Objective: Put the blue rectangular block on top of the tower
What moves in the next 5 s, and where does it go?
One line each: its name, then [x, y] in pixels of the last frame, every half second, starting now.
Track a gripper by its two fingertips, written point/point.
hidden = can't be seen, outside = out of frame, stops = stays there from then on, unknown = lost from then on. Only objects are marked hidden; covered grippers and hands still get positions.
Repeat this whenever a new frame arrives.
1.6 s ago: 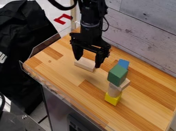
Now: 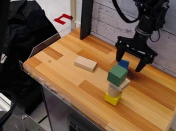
blue rectangular block: [120, 69] [120, 69] [120, 69] [120, 69] [118, 63] [113, 47] [108, 32] [112, 47] [116, 62] [118, 69] [119, 69]
black robot gripper: [118, 62]/[137, 71] [114, 62]/[133, 71] [111, 66]/[130, 74] [112, 70]/[128, 77] [111, 64]/[125, 70] [106, 49]/[121, 55] [101, 33]/[116, 40] [105, 48]/[120, 56] [109, 63]/[123, 72] [110, 69]/[127, 79] [106, 58]/[128, 69]

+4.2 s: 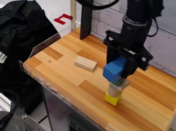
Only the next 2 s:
black robot gripper: [111, 69]/[124, 78] [109, 68]/[129, 80] [103, 48]/[127, 58] [90, 34]/[113, 44] [79, 36]/[100, 45]

